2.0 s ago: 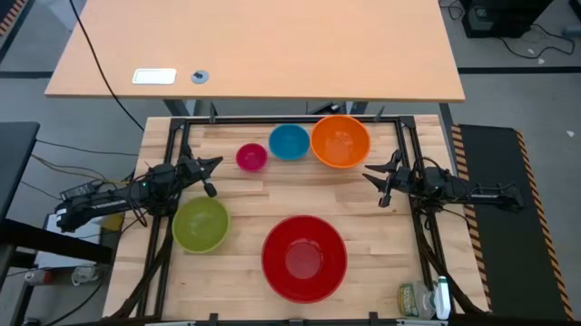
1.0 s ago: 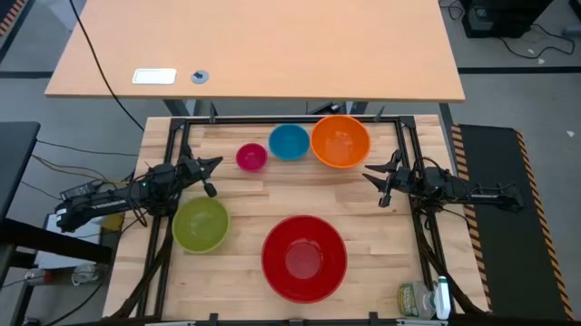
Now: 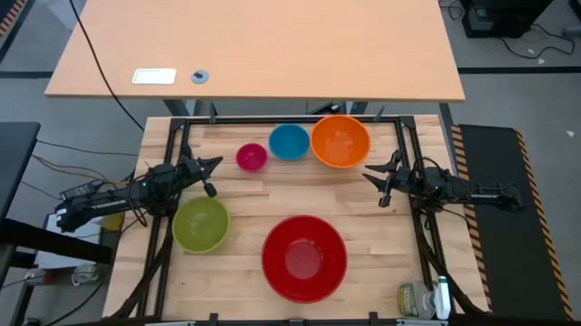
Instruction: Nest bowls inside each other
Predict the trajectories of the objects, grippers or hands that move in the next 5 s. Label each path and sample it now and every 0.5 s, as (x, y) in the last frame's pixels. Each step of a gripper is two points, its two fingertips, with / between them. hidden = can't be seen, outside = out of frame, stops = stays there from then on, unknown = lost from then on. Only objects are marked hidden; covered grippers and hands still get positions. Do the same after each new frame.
robot's left gripper: (222, 158)/(222, 158) (222, 158)/(222, 158) (222, 158)/(222, 158) (214, 145)/(214, 145) (205, 138)/(205, 138) (211, 132)/(211, 132) (229, 133)/(232, 136) (232, 137)/(235, 140) (232, 138)/(236, 141) (235, 143)/(238, 147) (235, 144)/(238, 148)
robot's right gripper: (363, 173)/(365, 167) (363, 173)/(365, 167) (363, 173)/(365, 167) (378, 150)/(381, 145) (371, 141)/(372, 138) (370, 122)/(371, 120) (363, 138)/(367, 137) (370, 144)/(379, 145) (361, 147)/(371, 149) (361, 153)/(362, 153) (364, 153)/(364, 153)

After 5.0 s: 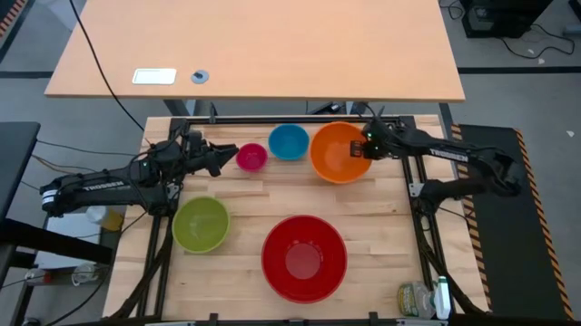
orange bowl: (340, 152) (322, 192) (313, 245) (304, 259) stops
green bowl: (201, 225) (201, 225) (201, 225) (201, 225) (201, 225) (201, 225) (201, 225) (203, 226) (219, 223) (242, 224) (278, 244)
robot's left gripper: (235, 144)/(238, 148) (241, 152)/(244, 157) (248, 160)/(250, 166) (248, 183)/(248, 189) (244, 193)/(245, 199) (222, 202)/(223, 213) (217, 196)/(214, 207) (216, 197)/(213, 204) (218, 199)/(218, 199) (239, 191)/(239, 192) (268, 217)/(268, 217)
robot's right gripper: (364, 153)/(364, 153) (336, 174)/(336, 173) (321, 219)/(321, 219) (311, 236)/(313, 230) (320, 225)/(326, 212) (329, 217)/(336, 203) (326, 215)/(332, 203) (324, 215)/(330, 203) (324, 214)/(330, 201) (340, 201)/(347, 191) (353, 185)/(360, 177)

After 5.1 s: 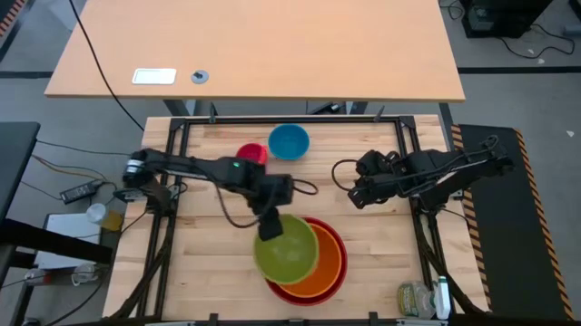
green bowl: (286, 249) (307, 257) stops
blue bowl: (289, 142) (289, 142) (289, 142) (289, 142) (289, 142) (289, 142) (289, 142) (290, 142) (285, 151) (290, 152) (276, 169)
small pink bowl: (251, 158) (251, 158) (251, 158) (251, 158) (251, 158) (251, 158) (251, 158) (251, 158) (250, 158) (241, 158) (239, 158)
robot's left gripper: (276, 219)/(276, 219) (299, 228)/(300, 228) (298, 232)/(298, 236) (297, 215)/(295, 229) (290, 166)/(290, 176) (270, 128)/(278, 132) (269, 136)/(278, 140) (267, 138)/(276, 142) (269, 142)/(271, 142) (274, 141)/(275, 141) (278, 152)/(278, 152)
robot's right gripper: (356, 182)/(364, 174) (367, 173)/(375, 167) (367, 173)/(376, 167) (367, 173)/(376, 167) (367, 183)/(376, 178) (357, 188)/(365, 181) (355, 180)/(363, 175) (353, 182)/(361, 176) (352, 182)/(360, 176) stops

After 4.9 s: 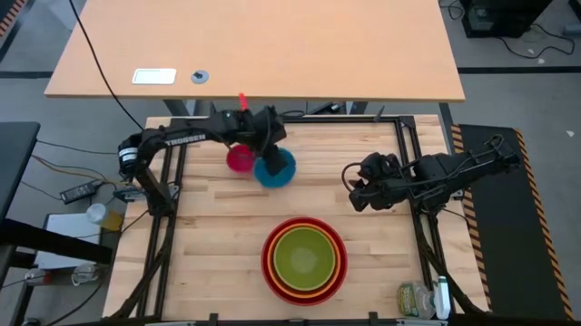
blue bowl: (275, 168) (278, 173) (278, 173) (278, 173) (278, 173) (291, 216) (303, 260) stops
small pink bowl: (241, 158) (227, 155) stops
robot's left gripper: (278, 151)/(278, 151) (273, 167)/(275, 173) (262, 146)/(269, 155) (263, 158)/(268, 164) (269, 158)/(269, 159) (281, 185)/(281, 185) (298, 240)/(298, 241) (296, 239)/(301, 248) (275, 212)/(277, 223) (237, 164)/(243, 170) (212, 140)/(221, 142)
robot's right gripper: (351, 181)/(359, 174) (342, 183)/(349, 175) (341, 183)/(347, 175) (339, 184)/(346, 176) (341, 182)/(348, 175) (345, 175)/(352, 167) (342, 167)/(349, 158) (342, 169)/(348, 161) (340, 168)/(346, 160) stops

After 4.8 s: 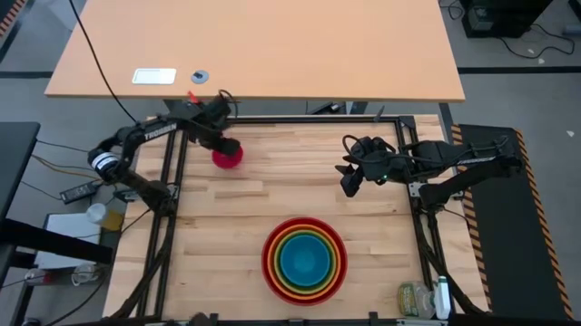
small pink bowl: (227, 155) (227, 155) (229, 158) (241, 168) (259, 192) (277, 222) (295, 252) (302, 263) stops
robot's left gripper: (219, 149)/(226, 152) (212, 142)/(221, 145) (216, 153)/(221, 155) (228, 158)/(228, 158) (271, 190)/(271, 190) (301, 234)/(301, 235) (297, 249)/(299, 254) (291, 231)/(294, 247) (275, 203)/(278, 213) (235, 174)/(239, 180) (208, 159)/(210, 162)
robot's right gripper: (337, 167)/(344, 159) (337, 165)/(344, 158) (337, 165)/(344, 158) (337, 165)/(344, 157) (335, 163)/(341, 154) (332, 164)/(338, 155) (332, 170)/(337, 161) (338, 170)/(342, 162) (348, 178)/(350, 172) (357, 174)/(358, 171) (368, 169)/(370, 167)

